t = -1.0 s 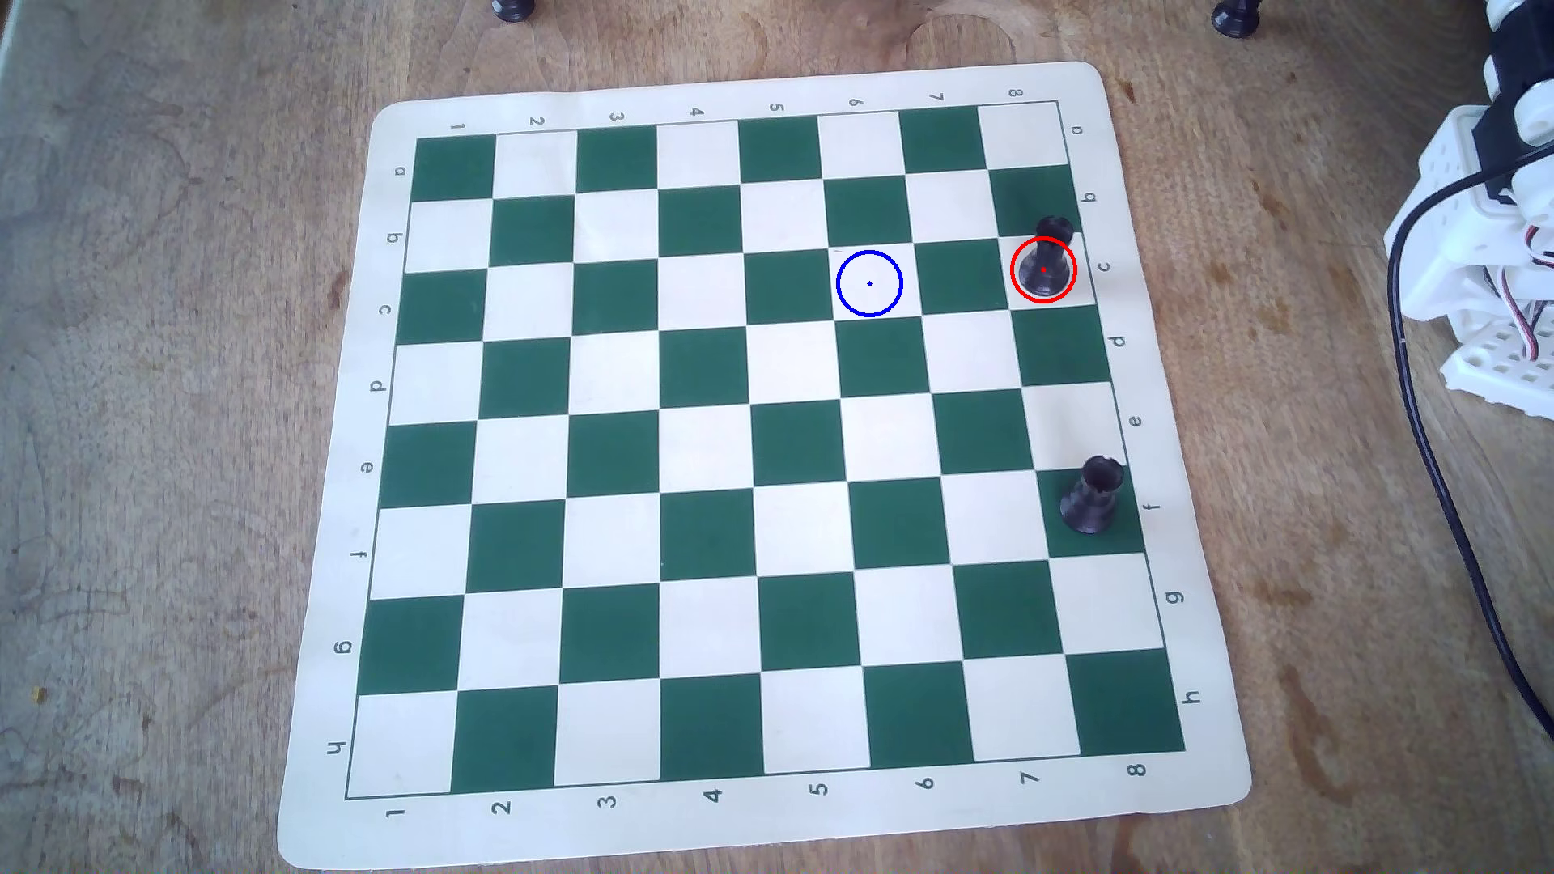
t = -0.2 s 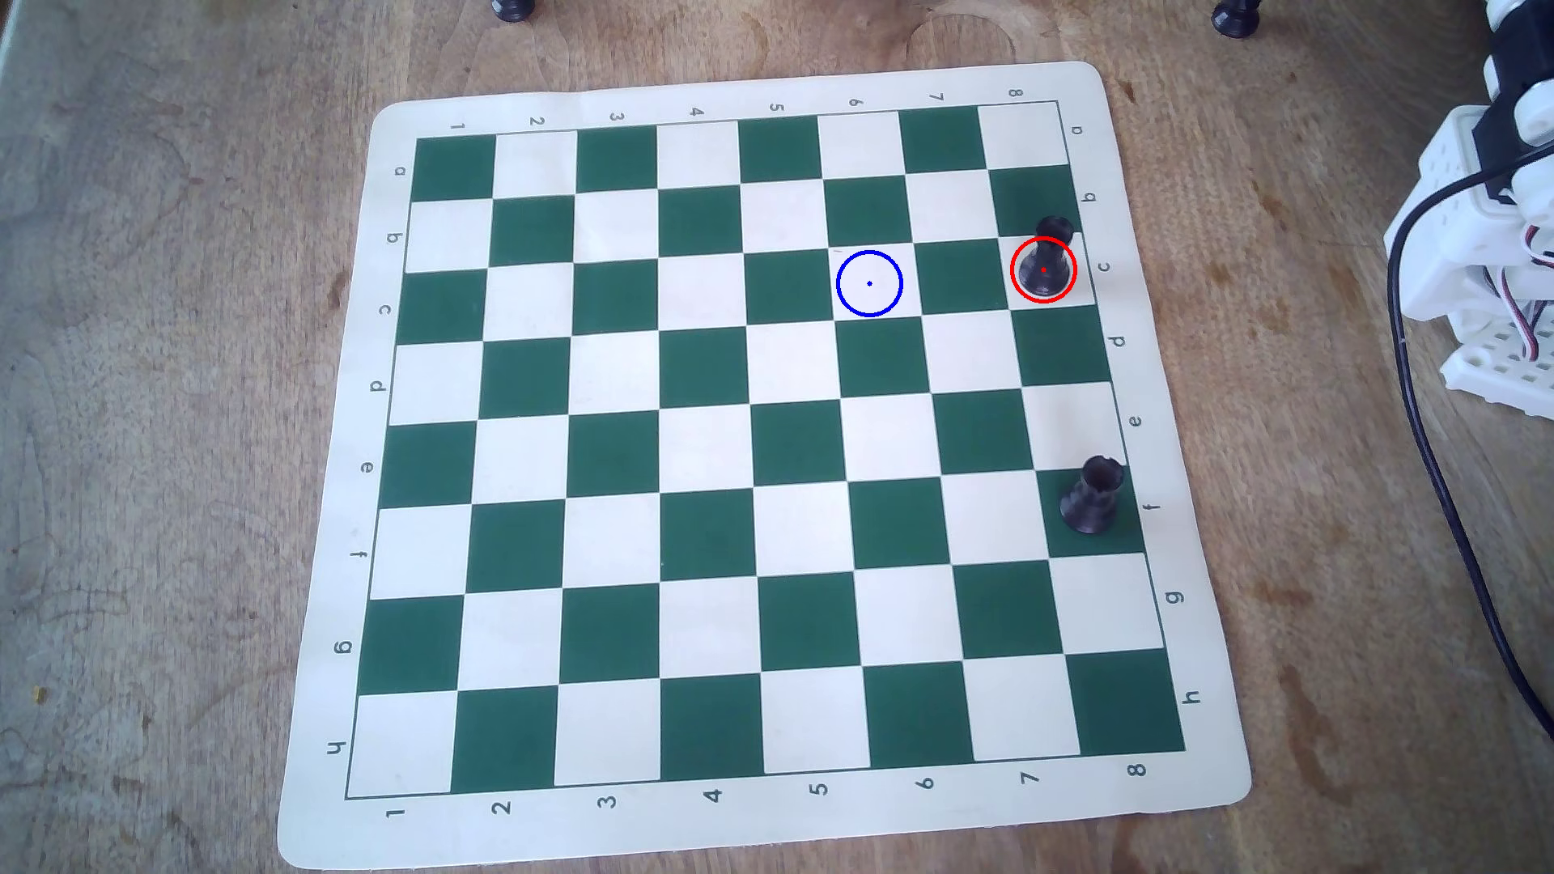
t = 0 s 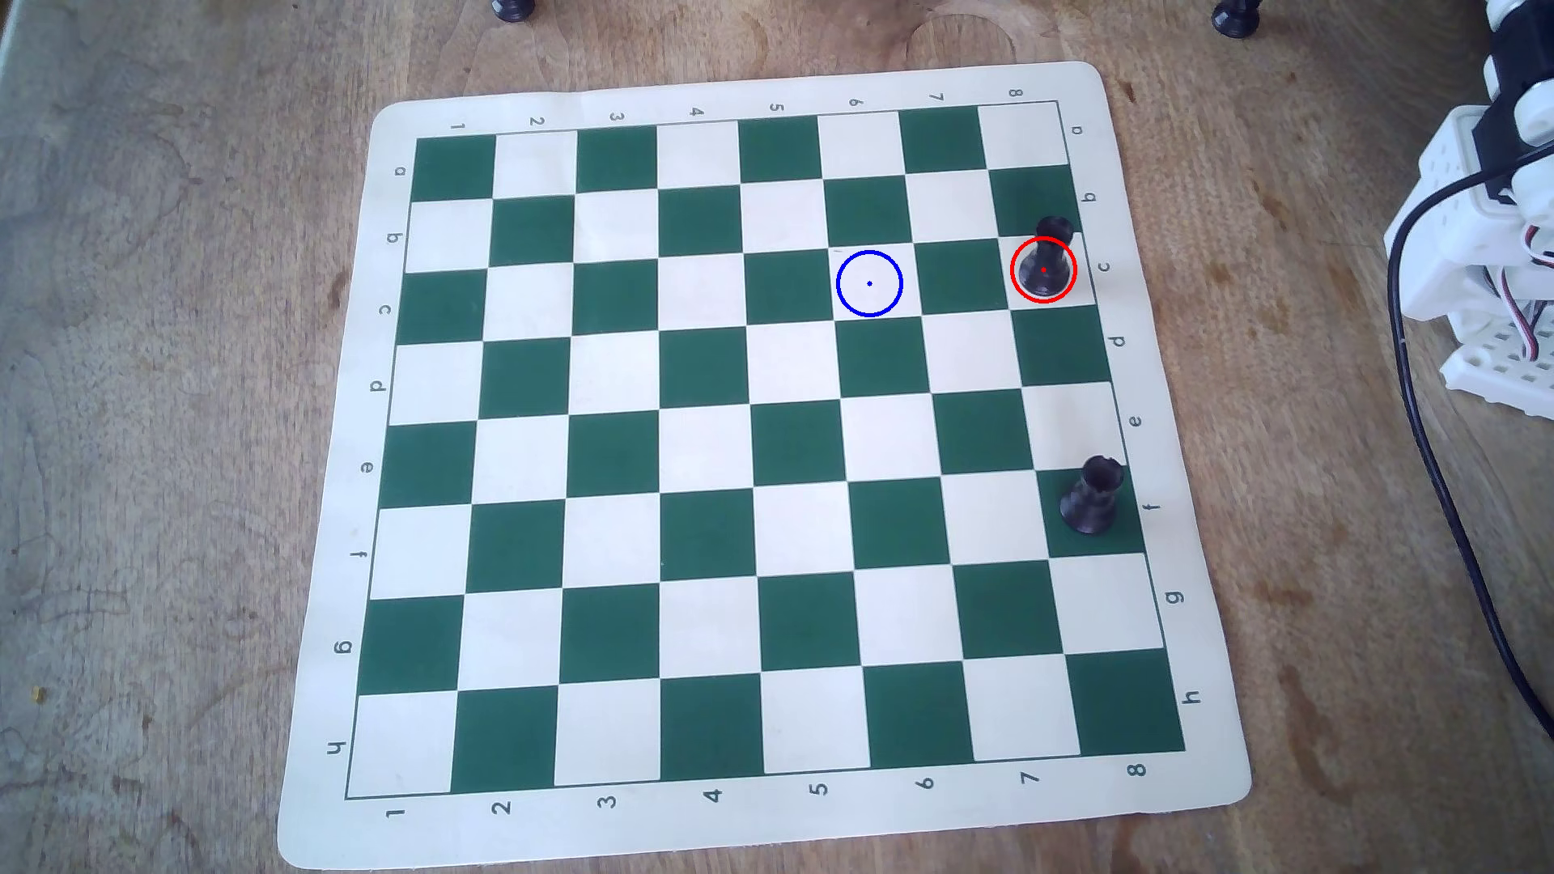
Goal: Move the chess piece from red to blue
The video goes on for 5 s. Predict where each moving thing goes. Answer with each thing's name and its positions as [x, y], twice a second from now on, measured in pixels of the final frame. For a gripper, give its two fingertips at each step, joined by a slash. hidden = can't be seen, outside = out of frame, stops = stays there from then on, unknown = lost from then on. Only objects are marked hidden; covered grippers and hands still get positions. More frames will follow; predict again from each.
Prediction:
gripper: outside outside outside outside outside/[1124, 5] [1165, 5]/[1134, 83] [1171, 162]/[1153, 228] [1058, 209]/[1032, 288] [1025, 237]/[999, 307] [1029, 242]/[1014, 278] [1023, 238]/[1018, 252]

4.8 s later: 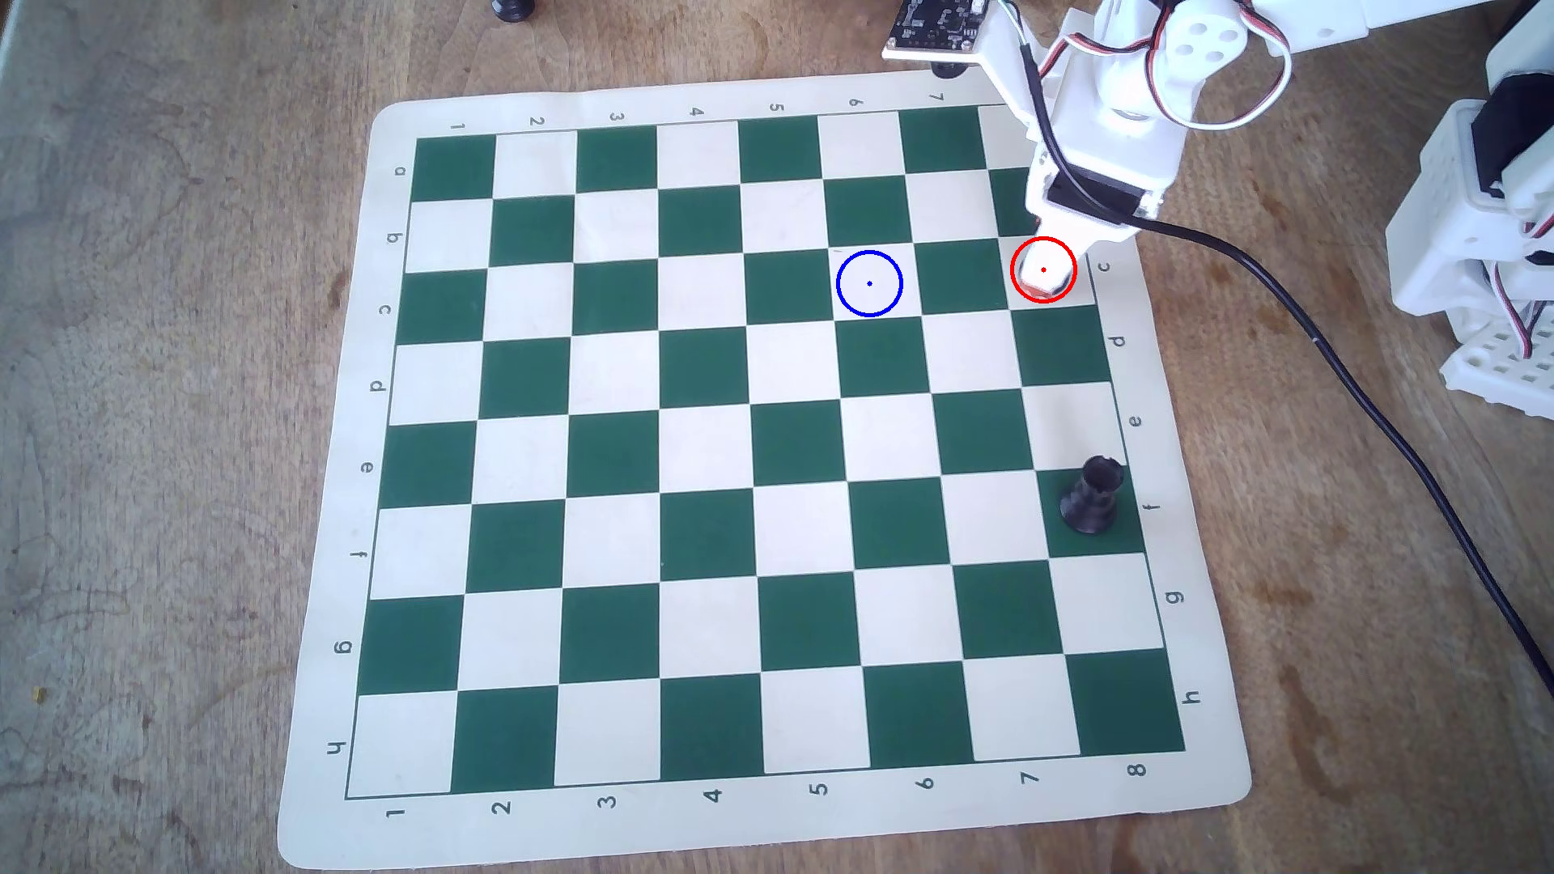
black rook: [1046, 257] [1055, 200] [1063, 143] [1064, 54] [935, 48] [888, 172] [882, 220] [879, 242] [877, 265] stops
gripper: [1024, 240]/[1011, 274] [1023, 244]/[1019, 255] [1045, 183]/[1041, 194] [1050, 26]/[1045, 38] outside [863, 172]/[857, 184] [894, 256]/[889, 268] [866, 266]/[861, 278] [853, 266]/[848, 278] stops

